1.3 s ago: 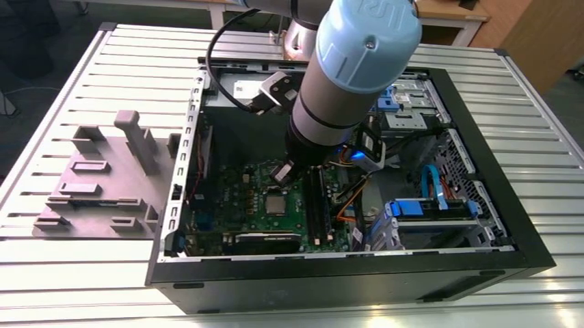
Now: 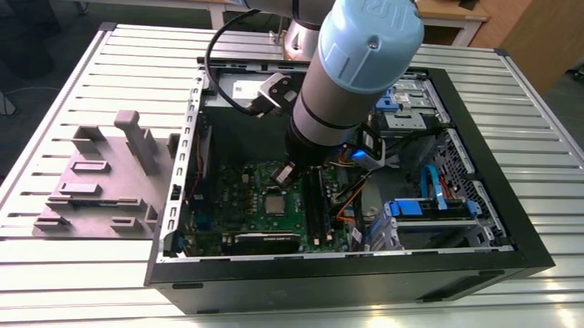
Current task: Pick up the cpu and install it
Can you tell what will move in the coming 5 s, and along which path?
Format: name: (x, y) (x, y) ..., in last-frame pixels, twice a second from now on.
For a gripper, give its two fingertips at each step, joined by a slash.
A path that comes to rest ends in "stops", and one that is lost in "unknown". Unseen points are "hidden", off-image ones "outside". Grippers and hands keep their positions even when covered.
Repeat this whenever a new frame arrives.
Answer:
metal CPU socket load plate: (275, 187) (275, 187) (275, 188) (275, 189) (275, 189) (275, 190) (275, 191) (275, 192) (275, 193) (275, 197) (275, 206)

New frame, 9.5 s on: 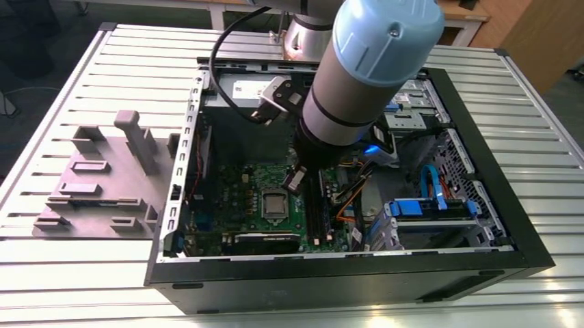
gripper: (302, 184)/(302, 184) (300, 184)/(300, 185) (296, 186)/(296, 186) (294, 189)/(294, 189) (288, 190)/(288, 190) (286, 191)/(285, 191) (286, 193)/(286, 194) stops

